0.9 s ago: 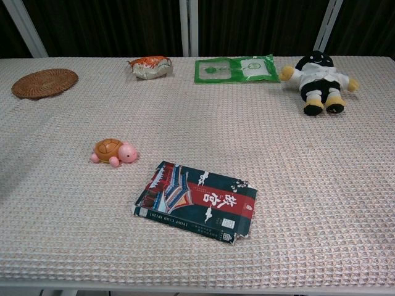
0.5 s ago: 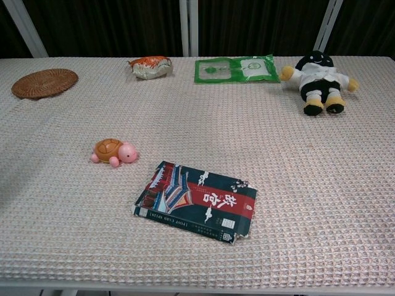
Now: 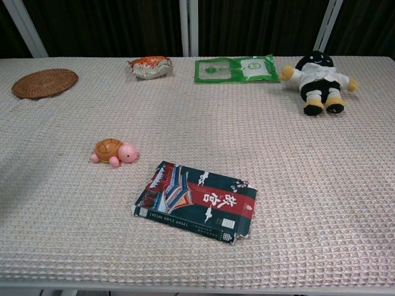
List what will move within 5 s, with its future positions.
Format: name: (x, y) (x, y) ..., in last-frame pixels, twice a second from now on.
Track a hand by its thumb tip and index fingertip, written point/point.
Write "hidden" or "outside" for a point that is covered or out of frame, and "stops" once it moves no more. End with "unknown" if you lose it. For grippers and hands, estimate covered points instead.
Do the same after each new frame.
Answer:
pink toy turtle with brown shell: (114, 152) (114, 152) (114, 152) (114, 152) (115, 154) (114, 153) (110, 160) (114, 157) (104, 156) (100, 159) (103, 159)
five-fingered robot hand: outside (1, 171)/(37, 105) (49, 166)/(83, 115) (83, 169)/(110, 135) (98, 163)/(113, 144) (100, 158)/(110, 144) (99, 167)/(106, 150) (101, 172)/(116, 142) (103, 168)/(96, 149) (102, 172)/(87, 153) (96, 173)/(100, 148)

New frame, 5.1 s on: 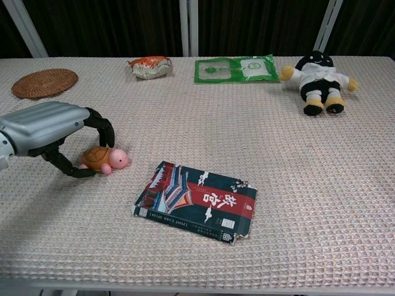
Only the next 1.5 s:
five-fingered robot hand: (95, 173)/(104, 147) (99, 168)/(90, 150) (92, 162)/(109, 127) outside

